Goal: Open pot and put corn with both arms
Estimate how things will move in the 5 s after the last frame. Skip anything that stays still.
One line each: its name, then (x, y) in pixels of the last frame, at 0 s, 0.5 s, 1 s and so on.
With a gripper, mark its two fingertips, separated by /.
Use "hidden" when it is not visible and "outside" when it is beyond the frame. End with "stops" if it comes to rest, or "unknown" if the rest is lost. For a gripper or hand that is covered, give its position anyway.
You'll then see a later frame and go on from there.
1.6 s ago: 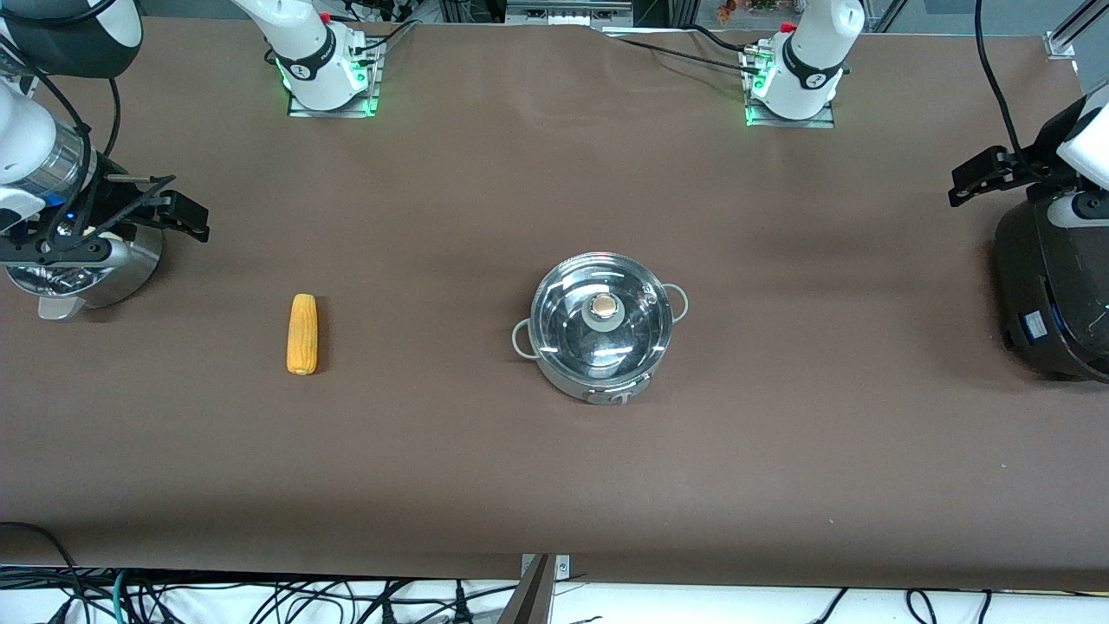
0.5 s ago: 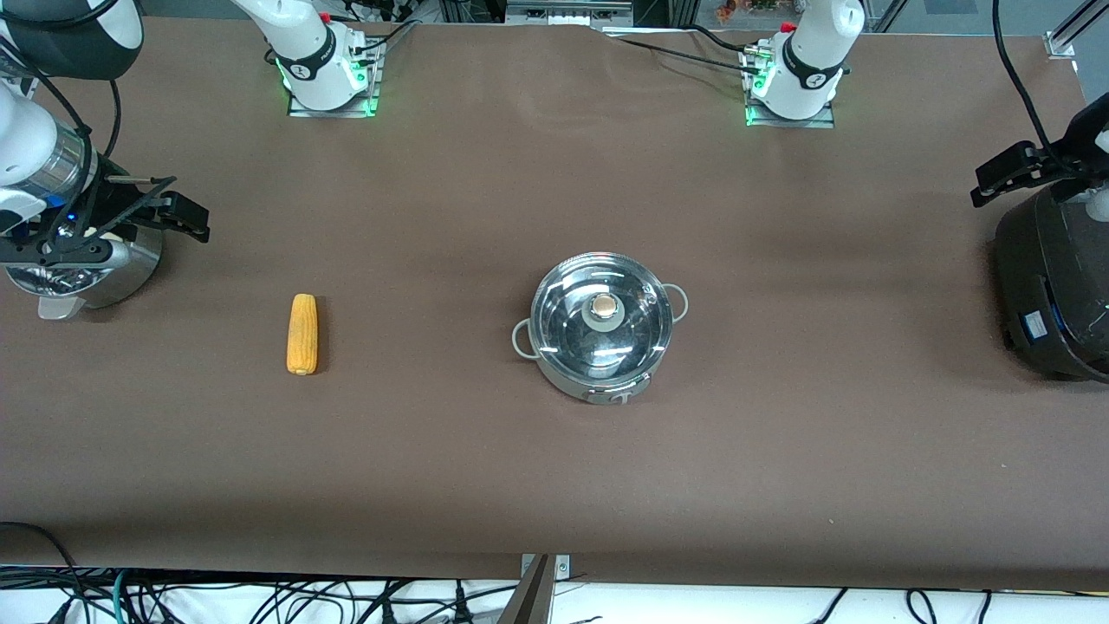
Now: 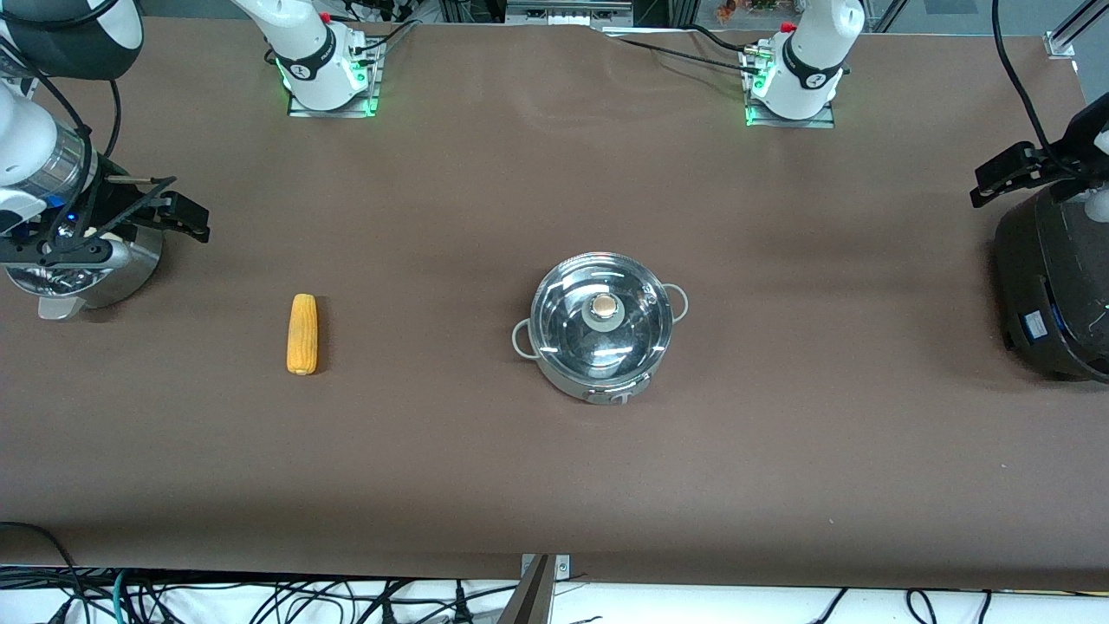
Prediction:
robot's left gripper: (976, 199)/(1051, 195) (975, 199)/(1050, 195) (975, 199)/(1050, 195) (975, 199)/(1050, 195) (975, 200)/(1050, 195) (975, 200)/(1049, 195) (974, 199)/(1049, 195) (974, 198)/(1048, 194) (974, 198)/(1049, 193) (974, 198)/(1049, 193) (937, 234)/(1005, 230)
robot's right gripper: (137, 236)/(203, 237) (136, 236)/(202, 237) (150, 257)/(215, 257) (202, 315)/(259, 315) (255, 347)/(303, 346) (268, 348)/(315, 347) (274, 345)/(320, 343) (277, 346)/(322, 342) (277, 346)/(322, 341) (283, 346)/(318, 342) (291, 346)/(311, 344)

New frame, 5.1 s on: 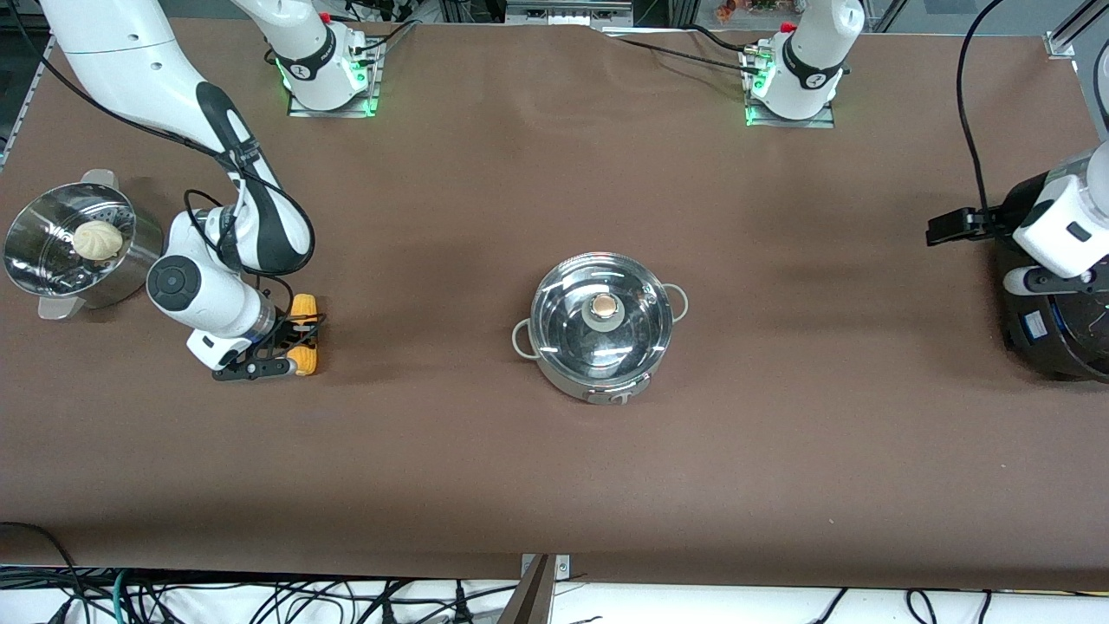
yellow corn cob: (302, 335) (301, 335) (300, 336) (253, 315) (205, 291) (187, 271) (205, 271) (220, 267) (246, 263) (312, 262) (419, 267)
glass pot lid with knob: (601, 317) (601, 317) (601, 317) (601, 317) (601, 317) (601, 317) (601, 317) (601, 317) (604, 316) (651, 309) (747, 294)
robot's left gripper: (930, 237)/(996, 234) (833, 271)/(889, 263) (701, 282)/(754, 267) (603, 282)/(654, 268) (577, 295)/(628, 280) (582, 311)/(632, 296) (581, 319)/(631, 305) (590, 319)/(623, 310) (593, 319)/(619, 312) (613, 317)/(641, 309) (733, 308)/(763, 307)
robot's right gripper: (292, 346)/(311, 344) (295, 346)/(308, 345) (292, 349)/(305, 347) (249, 338)/(264, 336) (196, 303)/(213, 301) (176, 289)/(194, 287) (196, 289)/(214, 286) (219, 283)/(236, 281) (228, 282)/(245, 280) (280, 271)/(298, 270) (380, 272)/(396, 273)

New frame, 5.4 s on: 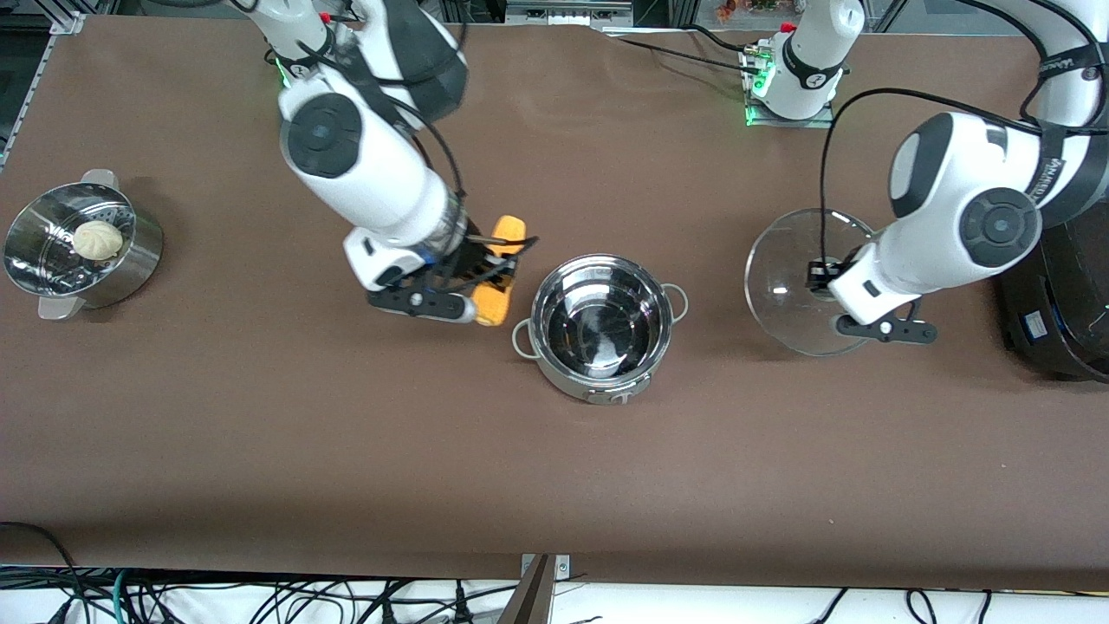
yellow corn cob: (499, 270) (541, 288) (584, 306) (599, 312) (601, 319) (599, 331) stops
glass pot lid with knob: (818, 283) (814, 296) (810, 309) stops
robot's left gripper: (815, 285)/(844, 288) (829, 305)/(855, 310) (812, 307)/(835, 312) (806, 312)/(833, 317) (818, 289)/(867, 298) (887, 232)/(947, 240) (956, 172)/(1033, 171) (972, 194)/(1049, 186) (965, 199)/(1037, 191) (954, 189)/(1025, 182) (954, 187)/(1026, 181)
robot's right gripper: (487, 285)/(502, 288) (553, 302)/(569, 302) (580, 321)/(595, 320) (594, 319)/(608, 318) (590, 324)/(612, 323) (572, 323)/(623, 318) (467, 288)/(527, 277) (236, 306)/(301, 288) (150, 293)/(216, 279) (82, 237)/(152, 233) (92, 210)/(163, 204)

